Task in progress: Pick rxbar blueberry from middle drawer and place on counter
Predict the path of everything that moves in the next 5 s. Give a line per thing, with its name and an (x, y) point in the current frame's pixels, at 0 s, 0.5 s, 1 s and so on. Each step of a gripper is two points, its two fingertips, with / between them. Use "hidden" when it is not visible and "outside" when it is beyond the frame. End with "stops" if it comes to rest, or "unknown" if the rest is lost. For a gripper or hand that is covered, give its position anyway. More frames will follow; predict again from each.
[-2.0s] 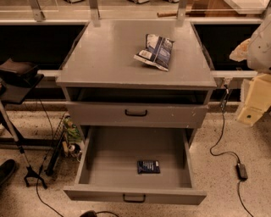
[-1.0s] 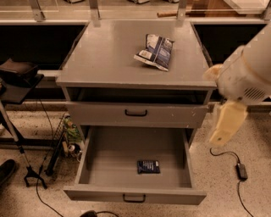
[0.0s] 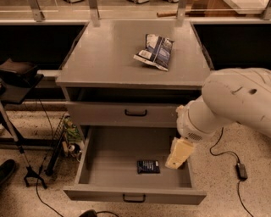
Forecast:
gripper with yellow fingers: (170, 167)/(177, 111) (170, 167)/(177, 110) (171, 167)/(178, 110) (157, 160)/(165, 113) (140, 153)/(147, 114) (141, 154)/(149, 116) (142, 155)/(149, 116) (143, 157)/(149, 118) (150, 164)/(155, 126) (160, 174)/(163, 138) (169, 184)/(172, 149)

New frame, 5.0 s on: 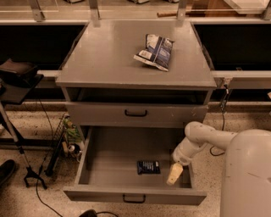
gripper with yellow fingers: (169, 184)/(172, 149) (168, 186)/(173, 154) (160, 185)/(168, 154) (152, 182)/(163, 152) (145, 177)/(158, 148) (145, 177)/(157, 150) (146, 178)/(157, 153) (147, 177)/(157, 155) (147, 175)/(155, 156) (148, 170)/(154, 159) (148, 169)/(154, 159)

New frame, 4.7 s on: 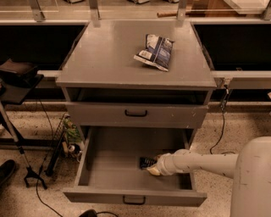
dark blue rxbar: (151, 164) (151, 164) (152, 163) (153, 162) (157, 160) (163, 156) (171, 148) (180, 136) (193, 117) (202, 96) (191, 74)
gripper with yellow fingers: (148, 170)/(154, 159) (148, 169)/(154, 159) (149, 169)/(155, 158) (151, 168)/(157, 157) (154, 165)/(160, 155) (161, 162)/(167, 150) (168, 154)/(175, 142) (178, 142)/(184, 129) (191, 123)/(198, 109) (201, 102)/(208, 88) (190, 80)/(198, 65)

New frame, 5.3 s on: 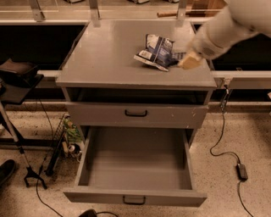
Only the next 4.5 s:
dark blue rxbar: (180, 59) (155, 54) (134, 51) (118, 46) (110, 39) (112, 36) (113, 36) (113, 38) (115, 36) (119, 45)
gripper with yellow fingers: (179, 65)/(187, 51) (155, 60)/(162, 46) (133, 57)/(140, 44) (116, 51)/(124, 39) (107, 43)/(115, 33) (109, 40)/(117, 31) (110, 39)/(118, 31) (111, 41)/(118, 32) (112, 41)/(119, 31) (113, 49)/(121, 26)

